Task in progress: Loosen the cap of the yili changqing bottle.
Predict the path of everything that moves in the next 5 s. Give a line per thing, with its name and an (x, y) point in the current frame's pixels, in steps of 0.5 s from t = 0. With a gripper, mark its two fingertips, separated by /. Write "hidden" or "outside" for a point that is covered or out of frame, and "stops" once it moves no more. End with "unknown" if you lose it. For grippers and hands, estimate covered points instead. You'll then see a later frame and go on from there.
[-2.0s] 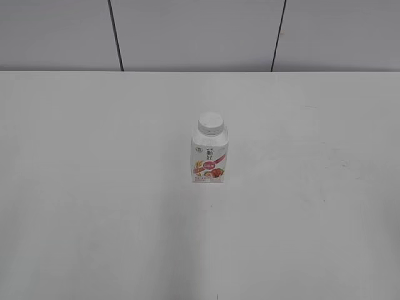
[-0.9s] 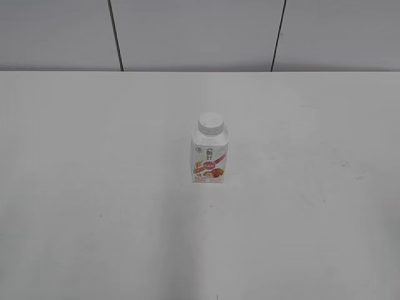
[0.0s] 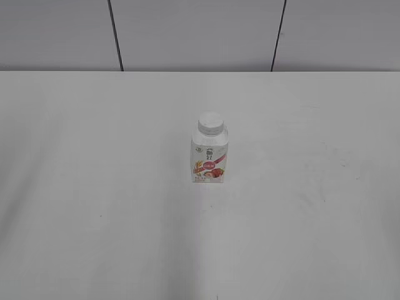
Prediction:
robot's left gripper: outside outside outside (14, 61)/(45, 71) (102, 105)/(115, 125) (138, 121)/(140, 144) (184, 143)/(184, 167) (203, 145)/(203, 168) (216, 152)/(216, 175) (216, 153)/(217, 169) (216, 153)/(217, 169)

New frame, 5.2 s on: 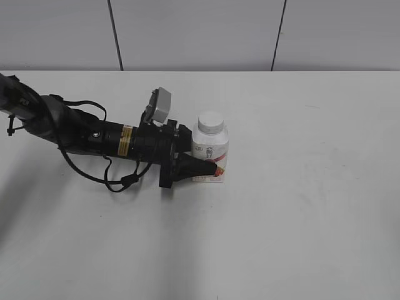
robot's right gripper: outside outside outside outside outside (306, 61)/(334, 68) (226, 80)/(256, 88) (194, 101)/(227, 108) (196, 109)/(227, 115) (196, 115)/(227, 121) (193, 118)/(222, 124)

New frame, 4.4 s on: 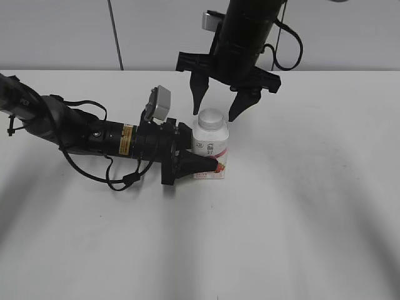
robot's right gripper: (196, 113)/(227, 119) (192, 118)/(223, 124) (196, 119)/(220, 124) (196, 121)/(219, 122) (196, 126)/(212, 118) (201, 129)/(209, 115) (209, 129)/(208, 113) (211, 130)/(207, 113) (210, 131)/(207, 112) (204, 116)/(208, 92) (193, 100)/(225, 97)

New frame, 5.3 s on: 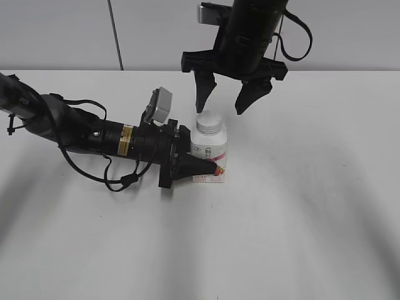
robot's right gripper: (199, 110)/(234, 111) (192, 119)/(227, 123) (190, 125)/(224, 129) (194, 131)/(222, 134) (199, 126)/(222, 127) (202, 130)/(221, 123) (208, 132)/(214, 118) (213, 133)/(209, 116) (212, 133)/(209, 116) (212, 133)/(209, 116) (210, 134)/(206, 111)

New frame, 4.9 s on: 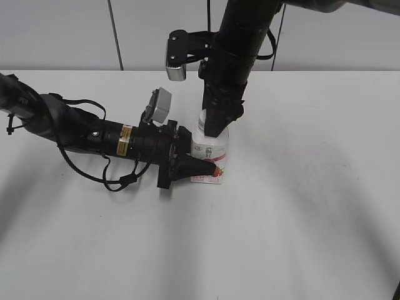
robot's right gripper: (211, 134)/(207, 112) (208, 135)/(207, 111) (205, 126)/(211, 103) (195, 108)/(222, 97) (194, 114)/(229, 114) (198, 113)/(233, 115) (193, 119)/(228, 123) (194, 120)/(226, 123) (193, 120)/(224, 123) (195, 124)/(220, 127) (197, 126)/(220, 127)

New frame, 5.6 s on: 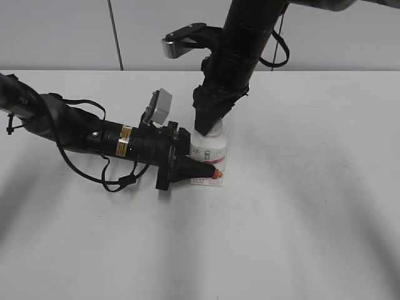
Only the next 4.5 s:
white bottle cap: (210, 121) (211, 120) (213, 109) (251, 96) (289, 110) (317, 151) (321, 162) (319, 166) stops
robot's right gripper: (202, 133)/(212, 121) (203, 133)/(211, 119) (205, 118)/(213, 105) (239, 99)/(253, 90) (281, 108)/(300, 105) (311, 162)/(331, 161) (308, 166)/(328, 165) (305, 166)/(331, 165) (308, 148)/(335, 147) (312, 130)/(341, 130)

